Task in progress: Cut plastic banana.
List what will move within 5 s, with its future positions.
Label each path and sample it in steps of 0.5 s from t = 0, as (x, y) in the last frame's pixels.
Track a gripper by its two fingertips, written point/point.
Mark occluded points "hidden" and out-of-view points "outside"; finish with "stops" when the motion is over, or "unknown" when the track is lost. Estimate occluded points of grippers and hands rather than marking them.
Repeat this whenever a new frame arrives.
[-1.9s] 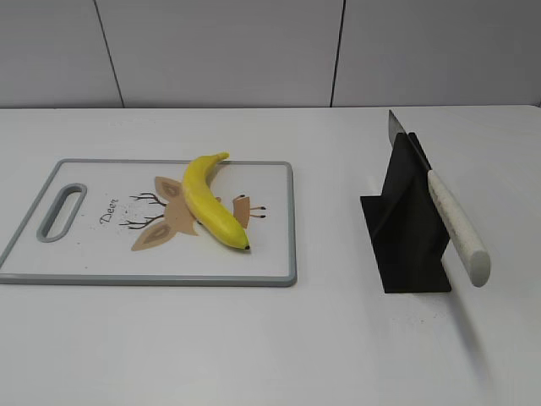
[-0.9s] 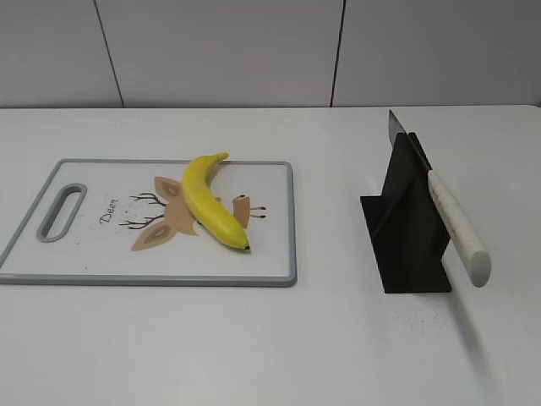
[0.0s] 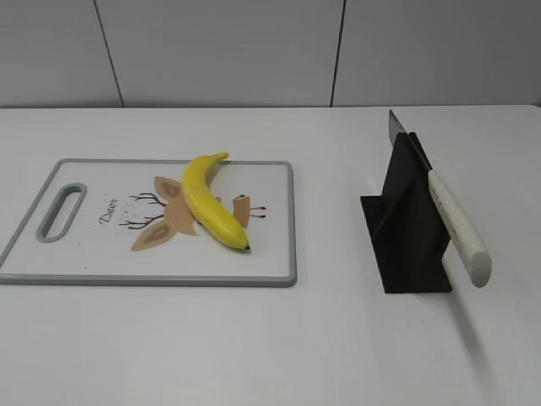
white-handled knife: (438, 192) (438, 192) (438, 192) (444, 168) (435, 134) (379, 85) (323, 78) (270, 97) (229, 113) (227, 117) (226, 126)
robot's left gripper: outside outside outside outside outside outside outside (80, 41)/(92, 91) (142, 90)/(143, 133) (151, 113)/(152, 143) (152, 131)/(152, 131)
robot's right gripper: outside (461, 190)/(513, 184) (430, 242)/(476, 236) (443, 243)/(461, 242) (445, 172)/(463, 169) (421, 113)/(431, 105) (376, 101)/(380, 91) (340, 124)/(339, 113) (292, 132)/(291, 122) (285, 130)/(283, 120) (284, 135)/(282, 125)

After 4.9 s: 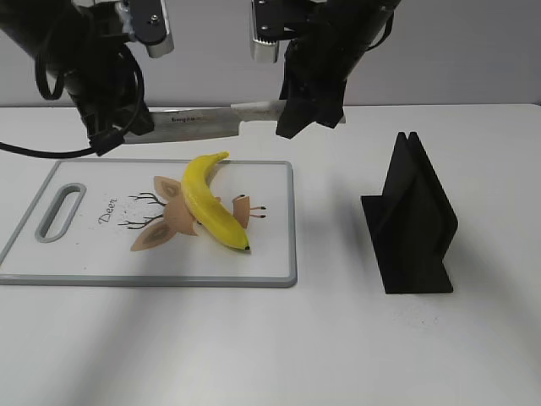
white-handled knife: (226, 121) (225, 144) (228, 175) (227, 177) (226, 179) (230, 144) (248, 93) (296, 45) (373, 17) (448, 77) (464, 116)
robot's left gripper: (152, 126)/(152, 129) (160, 153)/(160, 153) (175, 186)/(175, 186) (180, 196)/(180, 196) (177, 194)/(177, 194) (159, 130)/(161, 145) (112, 61)/(143, 101) outside/(30, 82) outside outside outside
robot's right gripper: (283, 136)/(282, 126) (285, 149)/(283, 139) (290, 185)/(288, 175) (293, 185)/(291, 176) (292, 182)/(290, 173) (287, 144)/(286, 134) (289, 121)/(293, 113) (303, 51)/(315, 48) (388, 51)/(405, 50) (457, 107)/(476, 107) (471, 166)/(491, 167)

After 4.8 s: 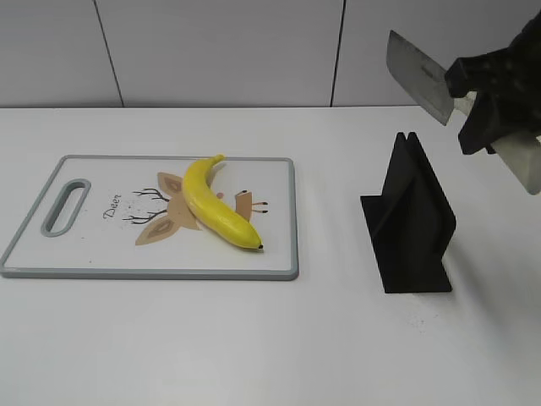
white-handled knife: (465, 110) (464, 123) (462, 135) (454, 158) (444, 185) (438, 191) stops
robot's right gripper: (472, 145)/(491, 145) (468, 166)/(487, 166) (463, 163)/(482, 164) (455, 196)/(473, 196) (445, 215)/(463, 215) (411, 216)/(471, 217) (508, 260)/outside outside outside stops

